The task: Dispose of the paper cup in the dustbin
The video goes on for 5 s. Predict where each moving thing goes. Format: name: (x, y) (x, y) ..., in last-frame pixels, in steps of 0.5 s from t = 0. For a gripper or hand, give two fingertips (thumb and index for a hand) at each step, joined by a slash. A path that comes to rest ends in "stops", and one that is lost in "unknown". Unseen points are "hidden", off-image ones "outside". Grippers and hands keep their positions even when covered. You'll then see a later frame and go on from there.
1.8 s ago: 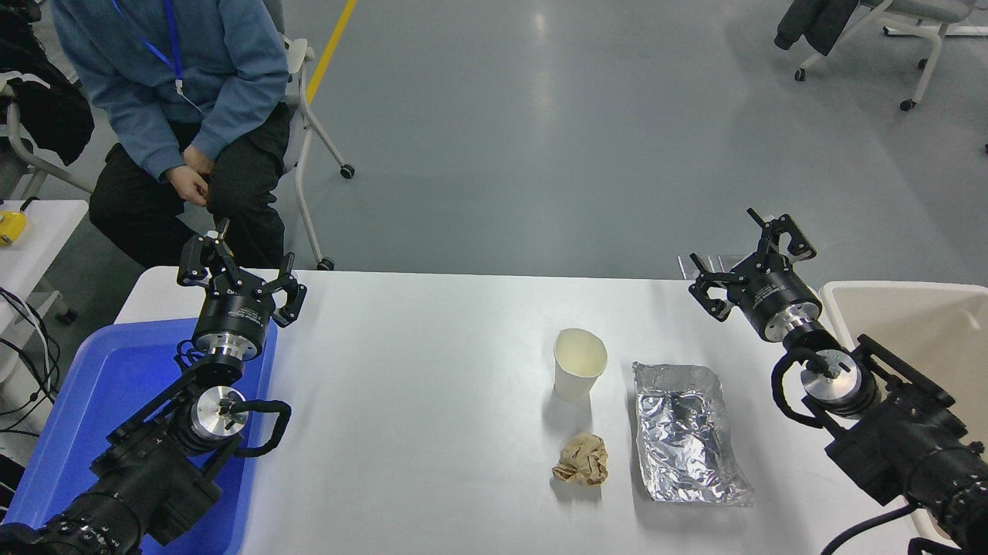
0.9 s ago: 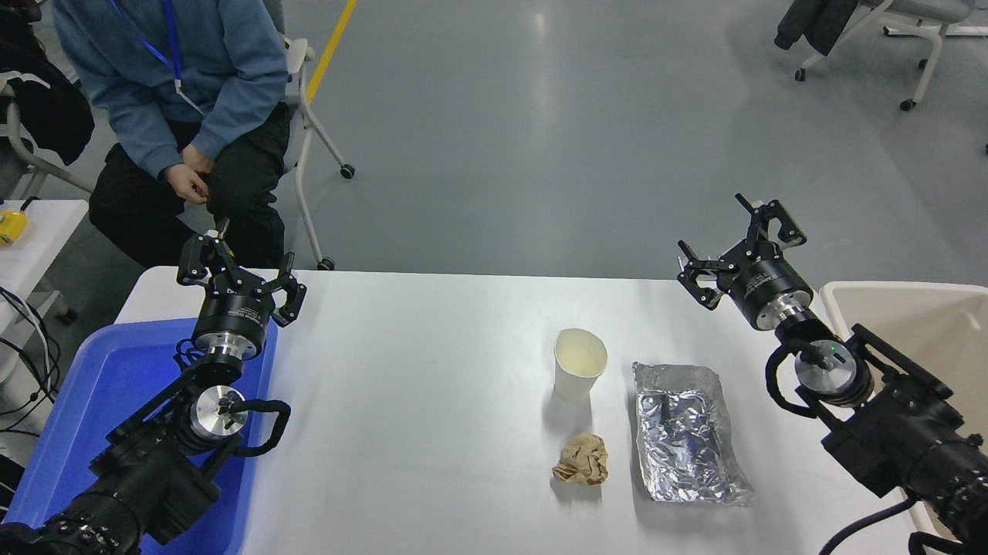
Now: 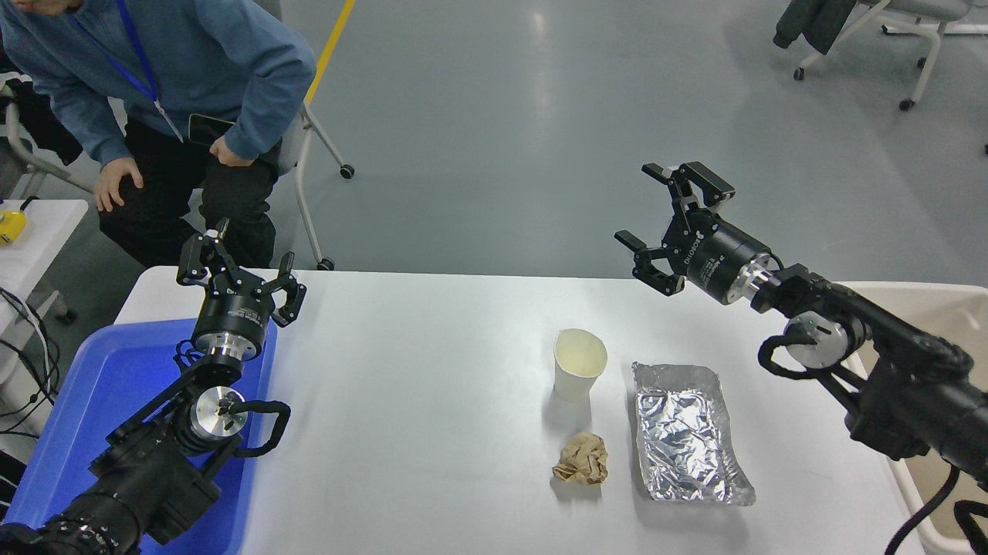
white paper cup: (579, 364) (579, 364) (579, 364) (579, 364) (579, 364) (579, 364) (580, 365) (582, 368) (580, 364) (571, 310) (614, 197)
seated person's left hand (as seen in image): (142, 185)/(122, 205) (148, 177)/(137, 197) (162, 129)/(150, 145) (187, 98)/(178, 122) (188, 100)/(180, 124) (188, 102)/(181, 126) (188, 102)/(181, 126) (188, 102)/(181, 126) (188, 102)/(181, 126) (188, 102)/(181, 126) (196, 97)/(191, 125)
seated person's right hand (as seen in image): (212, 148)/(221, 160) (218, 119)/(228, 130) (215, 108)/(216, 119) (182, 111)/(185, 123) (181, 113)/(185, 126) (182, 116)/(187, 128) (182, 116)/(187, 128) (182, 116)/(187, 128) (182, 116)/(187, 128) (182, 114)/(187, 126) outside
robot's right gripper: (647, 161)/(620, 223) (547, 205)/(557, 258) (515, 274)/(556, 288) (541, 302)/(585, 300) (575, 353)/(617, 338) (570, 359)/(605, 345) (579, 357)/(599, 349) (588, 367)/(588, 367) (587, 364)/(587, 364) (575, 322)/(575, 322) (612, 200)/(612, 200)

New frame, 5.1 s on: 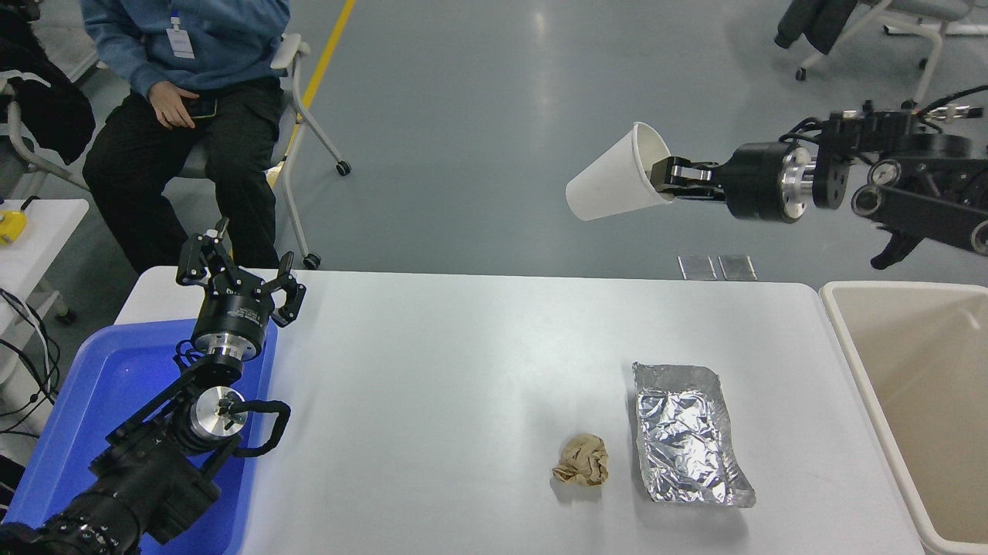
white paper cup: (622, 174) (854, 43) hidden hidden hidden (959, 388) (952, 392) hidden hidden hidden hidden
second person's hand: outside outside (23, 79)/(25, 91) (45, 131)/(46, 168) (47, 166)/(40, 198) (47, 183)/(36, 214) (44, 185)/(35, 211) (45, 182)/(37, 206) (28, 149)/(19, 161) outside outside
robot's right gripper: (631, 172)/(631, 172) (830, 57)/(830, 57) outside outside outside (978, 400)/(978, 400) (965, 406)/(957, 415) (983, 389)/(939, 436) (965, 361)/(925, 411) (924, 248)/(892, 305) (888, 182)/(860, 245)

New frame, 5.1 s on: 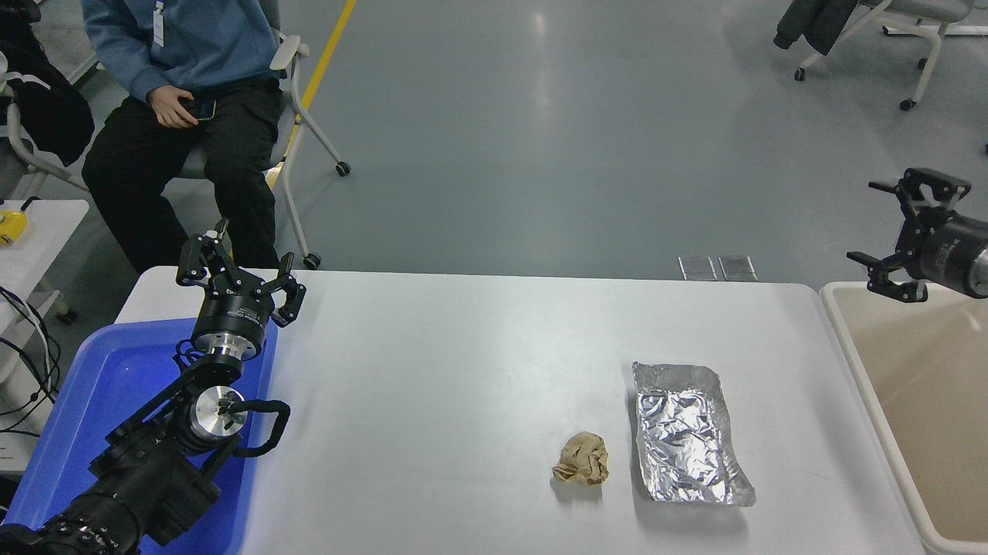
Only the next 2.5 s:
robot's right gripper: (879, 179)/(854, 243) (828, 213)/(827, 274) (729, 226)/(736, 281) (665, 180)/(643, 242) (679, 155)/(643, 211) (676, 177)/(638, 228)

